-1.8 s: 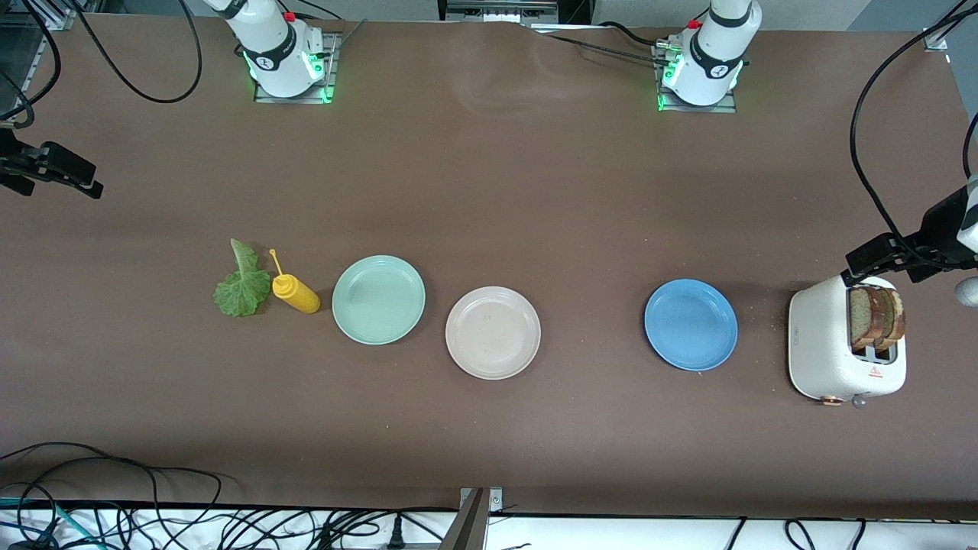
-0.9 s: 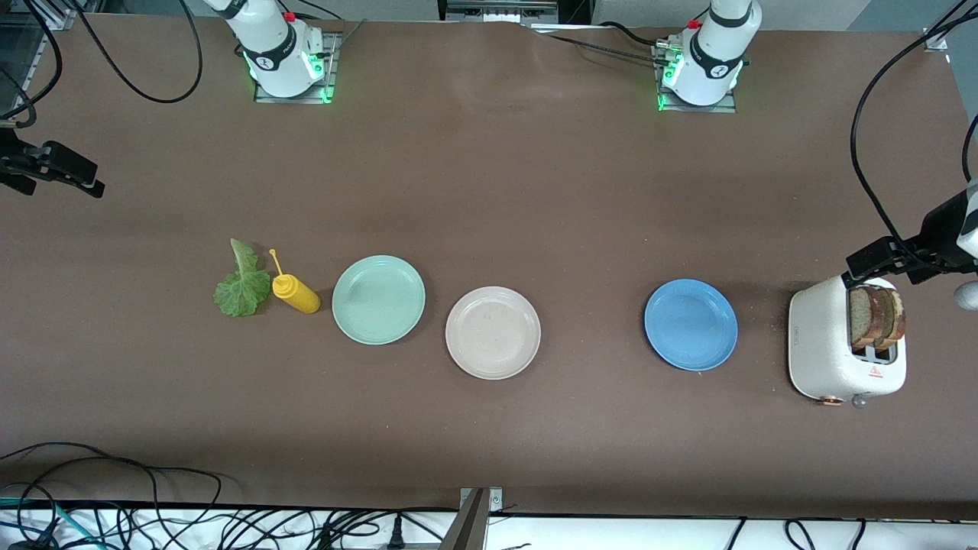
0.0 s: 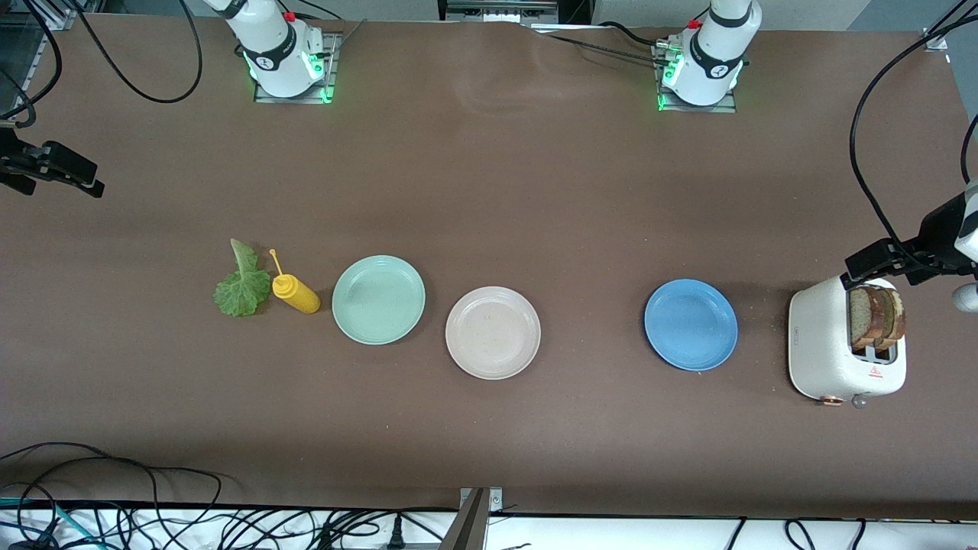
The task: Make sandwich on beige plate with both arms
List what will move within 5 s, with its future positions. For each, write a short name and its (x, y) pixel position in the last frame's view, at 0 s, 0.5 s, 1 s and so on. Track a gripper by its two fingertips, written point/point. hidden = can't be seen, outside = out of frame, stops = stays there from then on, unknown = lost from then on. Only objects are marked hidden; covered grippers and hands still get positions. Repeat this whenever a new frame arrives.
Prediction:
robot's left gripper: (845, 283)/(905, 279) (843, 284)/(903, 280) (843, 284)/(903, 280) (842, 285)/(901, 281) (841, 285)/(901, 281) (840, 286)/(899, 282) (839, 287)/(898, 284) (868, 291)/(930, 291) (850, 304)/(906, 307) (851, 303)/(903, 310) (839, 305)/(887, 312)

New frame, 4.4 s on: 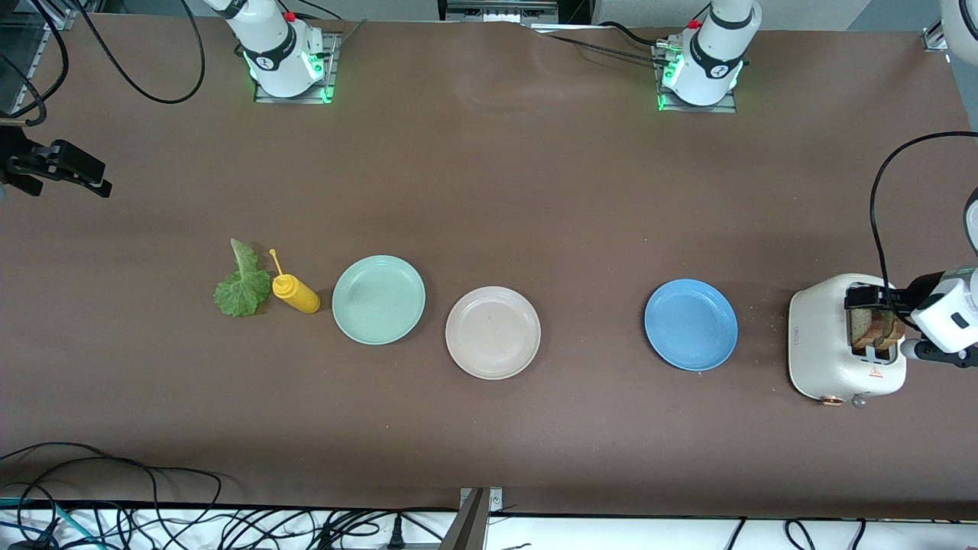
bread slice: (865, 318) (865, 318) (868, 318) (880, 319) (893, 320) (884, 319) (766, 309) (646, 308) (546, 321) (483, 324) (479, 329)
robot's left gripper: (849, 304)/(901, 311) (842, 304)/(891, 312) (836, 305)/(880, 312) (855, 309)/(864, 310) (882, 319)/(888, 320) (921, 300)/(926, 301) (822, 293)/(827, 293) (650, 299)/(654, 298) (527, 310)/(530, 309) (483, 316)/(486, 314) (472, 320)/(475, 319)

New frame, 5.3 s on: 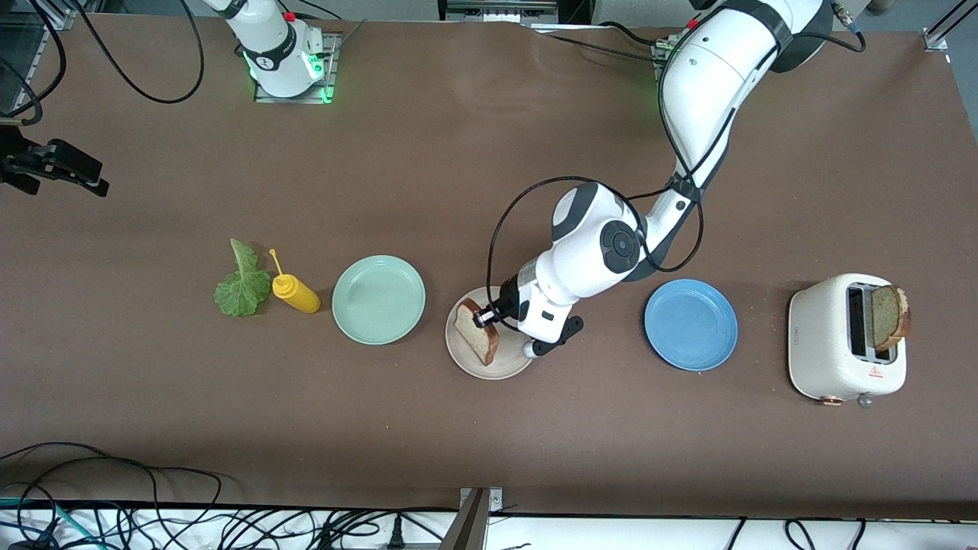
robot's left gripper: (474, 321)/(477, 320) (476, 323)/(482, 320) (482, 325)/(510, 308) (502, 314)/(537, 297) (548, 326)/(585, 307) (641, 330)/(683, 310) (741, 316)/(792, 303) (775, 297)/(831, 290) (829, 269)/(894, 265) (830, 262)/(887, 258) (829, 263)/(886, 259)
robot's right gripper: (39, 189)/(103, 191) (39, 189)/(103, 191) (39, 189)/(103, 191) (39, 189)/(103, 191) (39, 189)/(103, 191) (54, 193)/(114, 197) (107, 232)/(159, 239) (174, 255)/(216, 260) (205, 256)/(243, 260) (216, 258)/(244, 260) (233, 261)/(235, 261)

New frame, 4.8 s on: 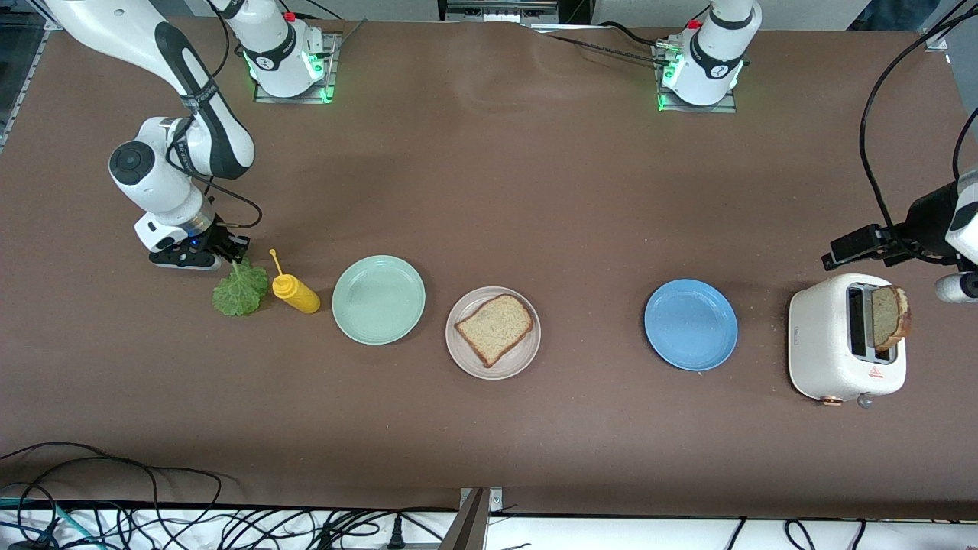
green lettuce leaf: (240, 283) (236, 285) (218, 280) (196, 283) (210, 287) (316, 289) (412, 300) (466, 324) (482, 334) stops
robot's left gripper: (826, 263)/(882, 260) (835, 264)/(892, 260) (834, 264)/(891, 260) (829, 268)/(889, 262) (833, 267)/(893, 262) (842, 251)/(905, 247) (851, 256)/(913, 251) (849, 261)/(909, 255) stops
robot's right gripper: (230, 260)/(237, 261) (233, 261)/(235, 261) (219, 254)/(220, 254) (181, 258)/(183, 259) (209, 256)/(211, 256) (323, 250)/(325, 251) (443, 273)/(445, 275) (489, 304)/(490, 306) (502, 313)/(506, 318) (488, 299)/(510, 322) (417, 268)/(456, 291)

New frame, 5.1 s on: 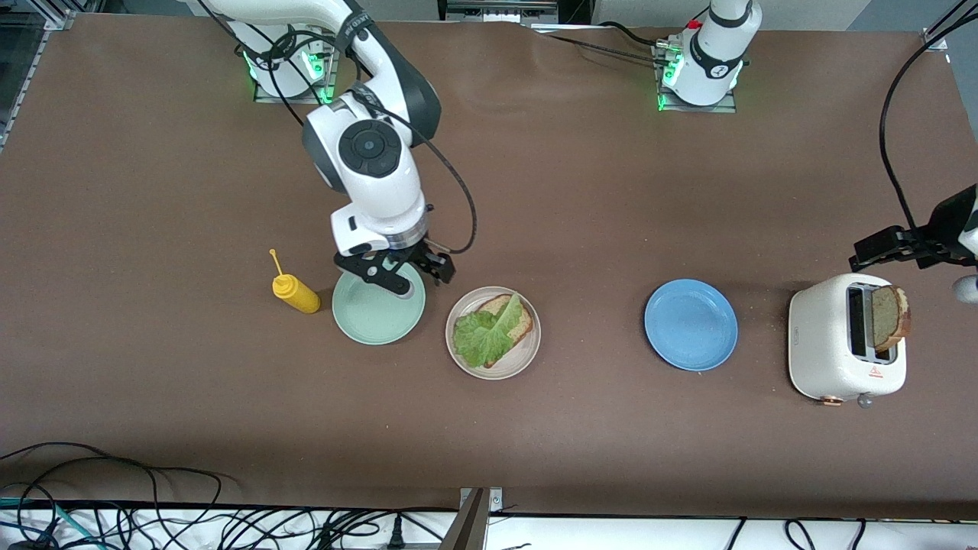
bread slice: (889, 316) (889, 316) (889, 316) (889, 316) (889, 316) (889, 316) (890, 317) (895, 320) (917, 317) (933, 305) (917, 278)
robot's left gripper: (854, 265)/(916, 262) (887, 266)/(949, 266) (906, 292)/(967, 297) (877, 312)/(929, 321) (881, 314)/(926, 324) (885, 316)/(912, 323) (893, 319)/(901, 321) (901, 322)/(908, 324) (931, 318)/(937, 320) (956, 297)/(962, 298) (932, 272)/(938, 273)
robot's right gripper: (394, 262)/(436, 281) (291, 254)/(343, 260) (191, 237)/(248, 230) (146, 225)/(200, 209) (131, 257)/(168, 229) (182, 296)/(204, 261) (223, 314)/(236, 275) (271, 309)/(274, 269) (298, 313)/(299, 273) (309, 303)/(310, 283) (313, 304)/(313, 292)

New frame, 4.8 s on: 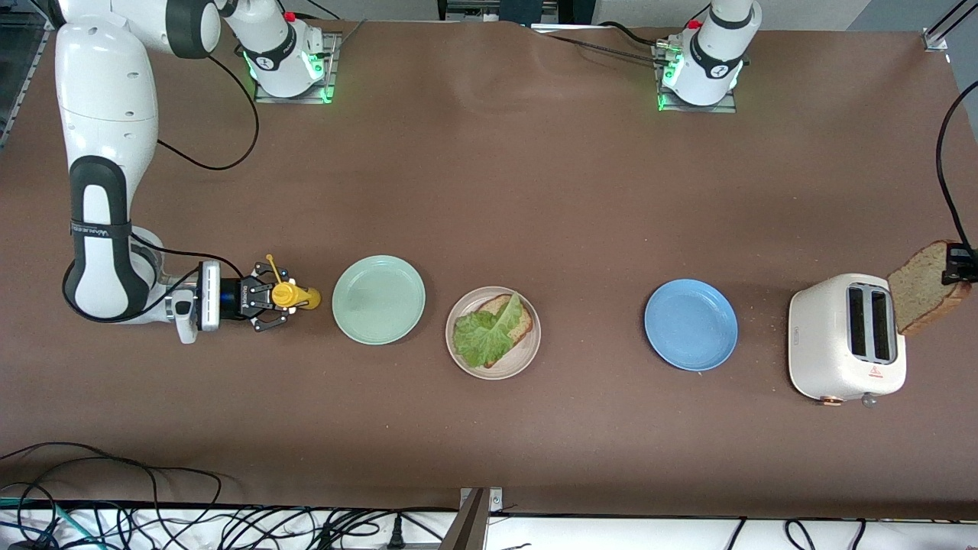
bread slice: (928, 286) (897, 263) (884, 256) (874, 251) (868, 252) (864, 252) (861, 251) (860, 251) (778, 252) (651, 268) (535, 304)
yellow mustard bottle: (293, 293) (300, 304) (329, 306) (353, 305) (364, 296) (375, 289) (387, 286) (380, 288) (367, 298) (343, 320) (302, 320)
robot's left gripper: (947, 279)/(953, 280) (916, 250)/(923, 251) (904, 239)/(910, 239) (891, 240)/(897, 240) (887, 241)/(893, 241) (885, 241)/(891, 241) (882, 242)/(888, 242) (881, 242)/(886, 242) (820, 246)/(824, 246) (668, 263)/(672, 262) (544, 300)/(547, 298)
robot's right gripper: (310, 303)/(310, 289) (316, 309)/(316, 304) (343, 324)/(345, 319) (368, 315)/(371, 309) (369, 309)/(371, 304) (390, 302)/(391, 297) (396, 302)/(397, 298) (382, 305)/(384, 300) (363, 311)/(367, 305) (348, 326)/(351, 320) (317, 326)/(318, 319)

